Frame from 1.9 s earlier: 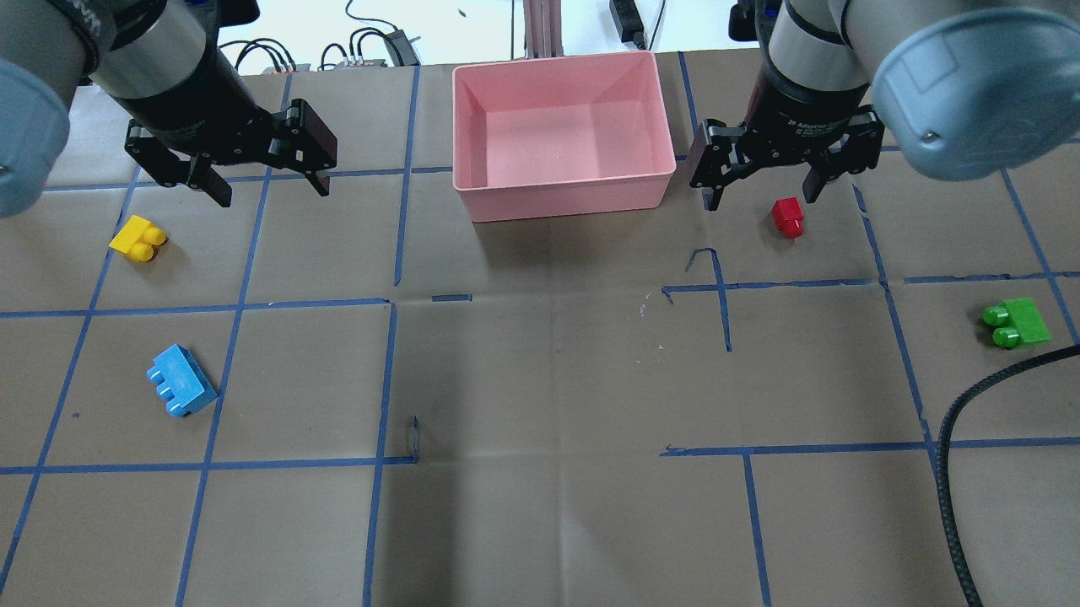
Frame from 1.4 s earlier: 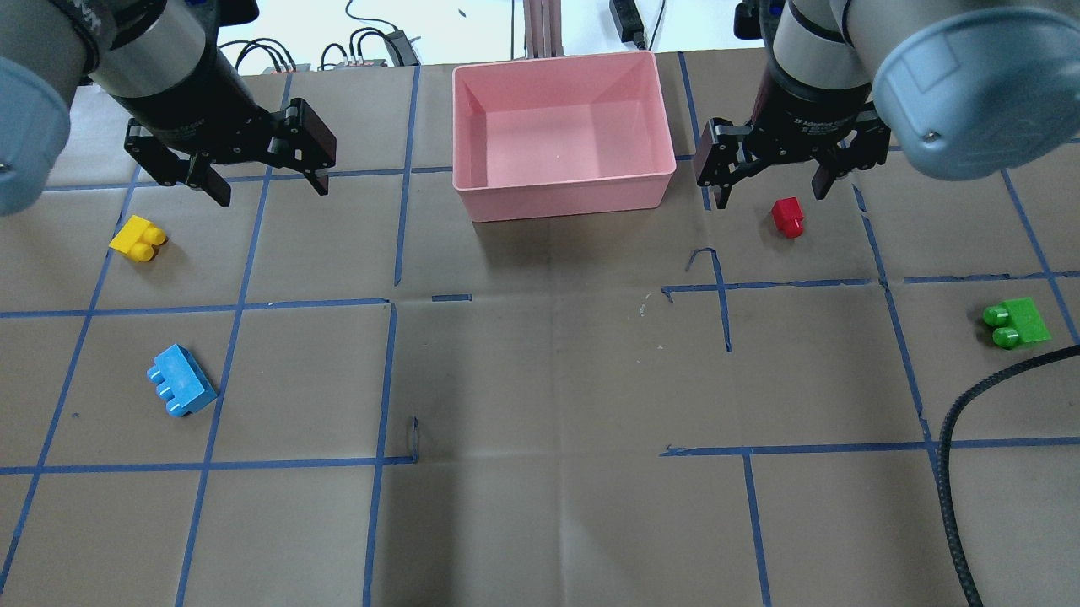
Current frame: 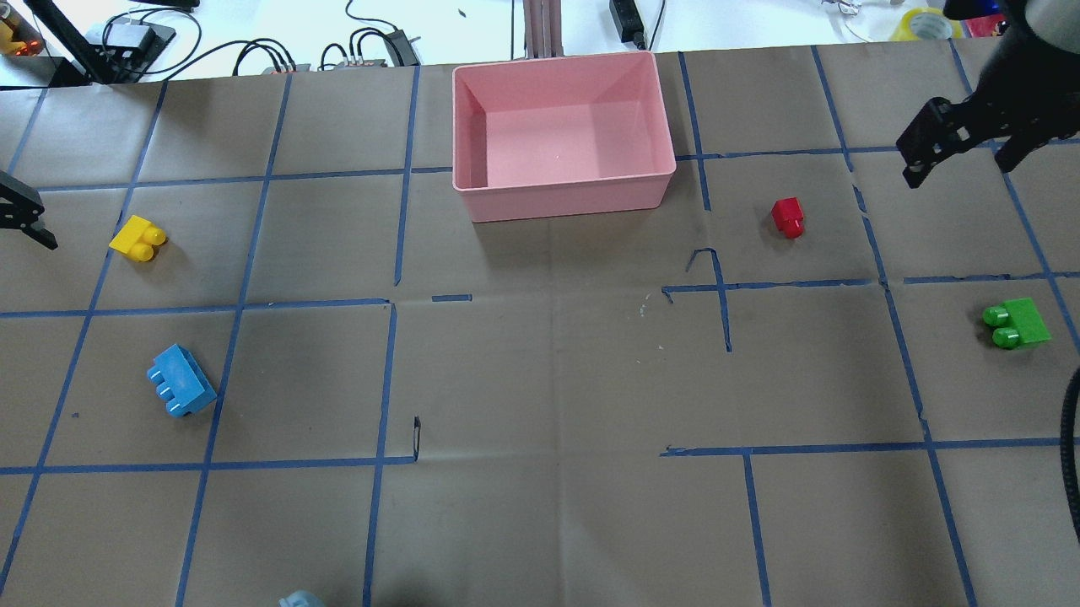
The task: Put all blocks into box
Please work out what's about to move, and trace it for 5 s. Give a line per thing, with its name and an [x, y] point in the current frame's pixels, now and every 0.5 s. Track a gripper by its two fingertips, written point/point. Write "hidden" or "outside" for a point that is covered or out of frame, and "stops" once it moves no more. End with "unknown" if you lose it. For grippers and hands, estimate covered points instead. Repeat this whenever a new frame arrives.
blue block: [181, 381] [181, 381] [181, 381] [181, 381] [181, 381] [181, 381] [180, 378] [160, 342] [135, 243] [242, 138] [333, 114]
green block: [1016, 324] [1016, 324] [1016, 324] [1016, 324] [1016, 324] [1016, 324] [1016, 324] [1019, 325] [1020, 326] [1023, 327] [1038, 294]
robot's left gripper: outside/[54, 244] [47, 338]/[113, 294] [106, 366]/[164, 325] [133, 374]/[185, 335] [146, 384]/[198, 345] [157, 391]/[205, 355] [167, 385]/[200, 360] [146, 347]/[179, 322] [112, 242]/[150, 218] [207, 123]/[251, 110] [371, 85]/[413, 83]
robot's right gripper: [918, 181]/[1004, 168] [1025, 182]/outside [1012, 213]/outside [1004, 236]/[1074, 236] [1002, 249]/[1069, 248] [971, 286]/[1032, 282] [985, 310]/[1046, 302] [994, 318]/[1056, 311] [991, 323]/[1051, 316] [992, 326]/[1044, 320] [1014, 332]/[1056, 327]

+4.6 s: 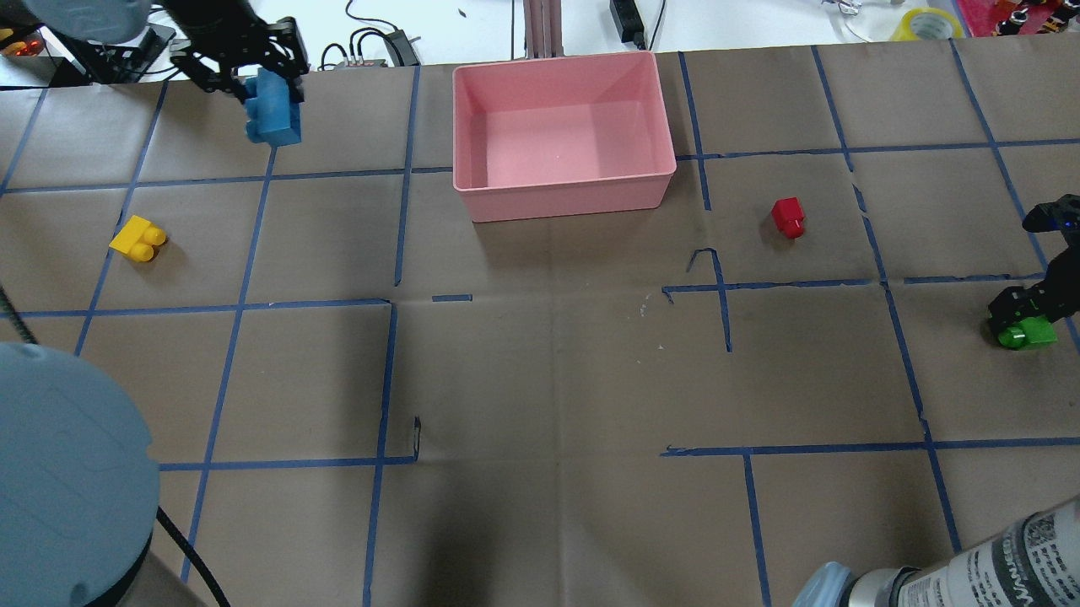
blue block: [272, 108] [356, 116] [441, 124] [509, 140] [510, 163] stops
green block: [1024, 327] [1043, 281] [1062, 235] [1069, 187] [1001, 143] [872, 101] [702, 74] [587, 108] [573, 151] [584, 147] [584, 147]
robot's left gripper: [254, 103]/[299, 94] [407, 88]/[448, 87] [467, 112]/[504, 112] [492, 122]/[529, 122] [474, 93]/[532, 90] [338, 42]/[404, 36] [137, 64]/[206, 66] [10, 128]/[67, 144] [43, 186]/[82, 211] [88, 213]/[129, 237] [103, 222]/[145, 241]
robot's right gripper: [994, 328]/[1041, 323] [1029, 326]/[1073, 320] [1064, 260]/outside [1037, 185]/outside [964, 153]/[1015, 140] [840, 102]/[889, 96] [664, 69]/[706, 66] [547, 92]/[587, 88] [530, 95]/[589, 90] [616, 53]/[679, 45] [716, 48]/[779, 36]

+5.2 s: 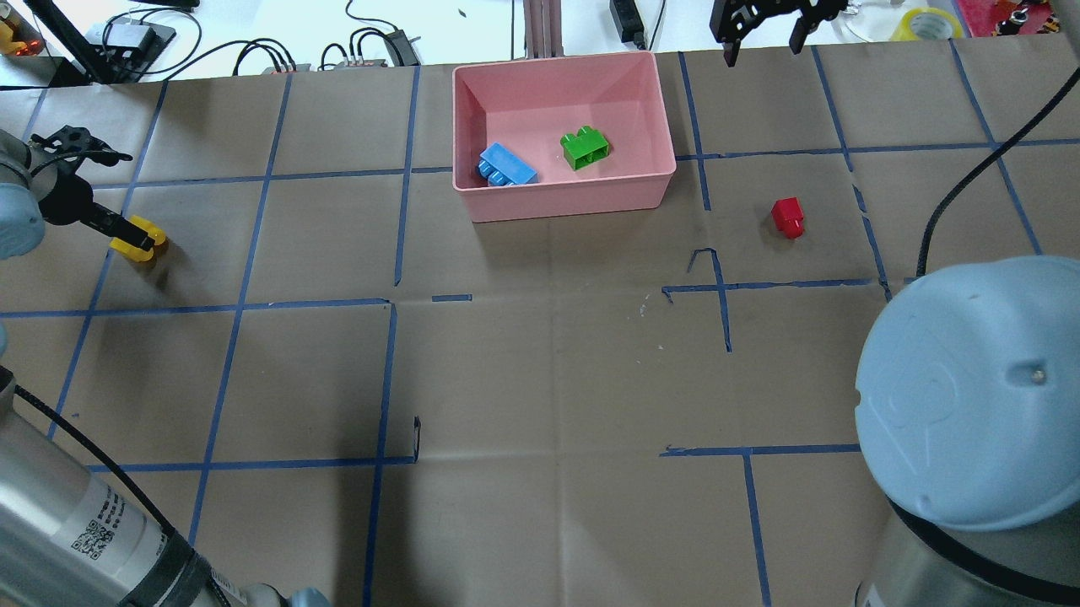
yellow block: [138, 239] [138, 239] [135, 238] [97, 180] [130, 100] [297, 68] [458, 91] [517, 120] [498, 125] stops
red block: [788, 217] [788, 217] [788, 217] [788, 217] [788, 217] [788, 217] [792, 208] [807, 180] [825, 138] [812, 101] [709, 77]
robot's left gripper: [109, 225]/[150, 244] [122, 232]/[161, 250] [128, 232]/[153, 245] [77, 174]/[108, 188] [109, 91]/[147, 97] [284, 67]/[325, 61] [452, 99]/[491, 86] [500, 121]/[535, 107] [474, 95]/[525, 79] [418, 75]/[480, 60] [317, 106]/[389, 101]
robot's right gripper: [731, 65]/[791, 53] [750, 127]/[805, 117] [756, 175]/[808, 166] [753, 204]/[804, 197] [753, 217]/[802, 211] [760, 225]/[800, 219] [775, 214]/[796, 210] [788, 184]/[810, 181] [801, 145]/[825, 141] [785, 110]/[811, 108] [685, 85]/[710, 84]

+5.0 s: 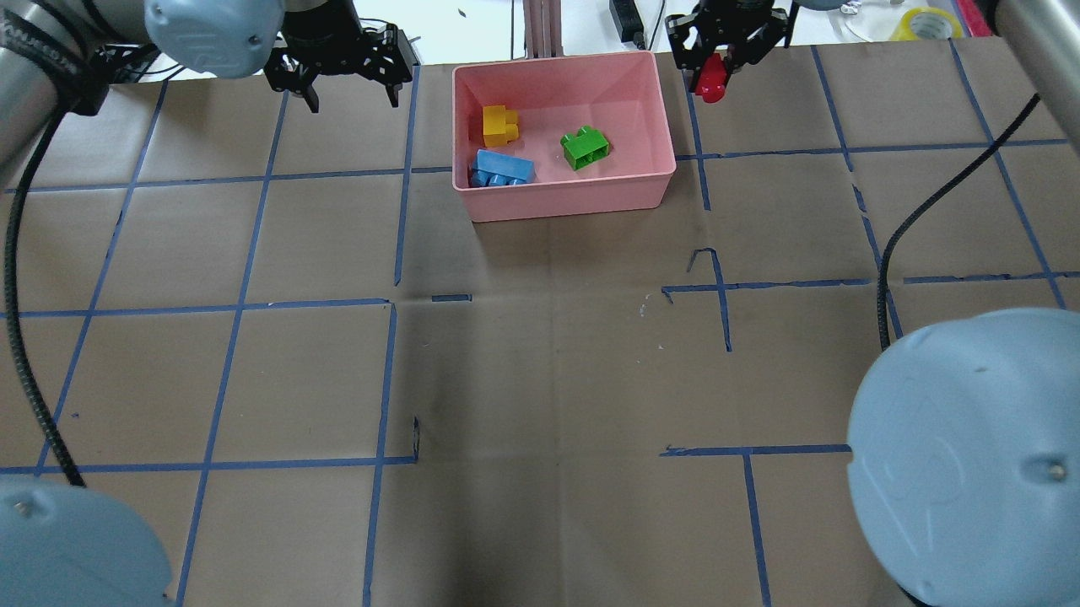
red block: [712, 78] [602, 74] [584, 78] [586, 78] [615, 128] [640, 170] stops
robot's left gripper: [320, 105]/[392, 99] [241, 154]/[322, 159] [245, 189]/[327, 195] stops
robot's right gripper: [689, 86]/[715, 85] [584, 82]/[608, 82] [545, 91]/[586, 90] [535, 84]/[595, 83] [535, 82]/[596, 81] [546, 63]/[609, 62] [590, 15]/[667, 16] [658, 11]/[758, 9] [682, 108]/[782, 105] [690, 185]/[785, 185] [707, 191]/[805, 194]

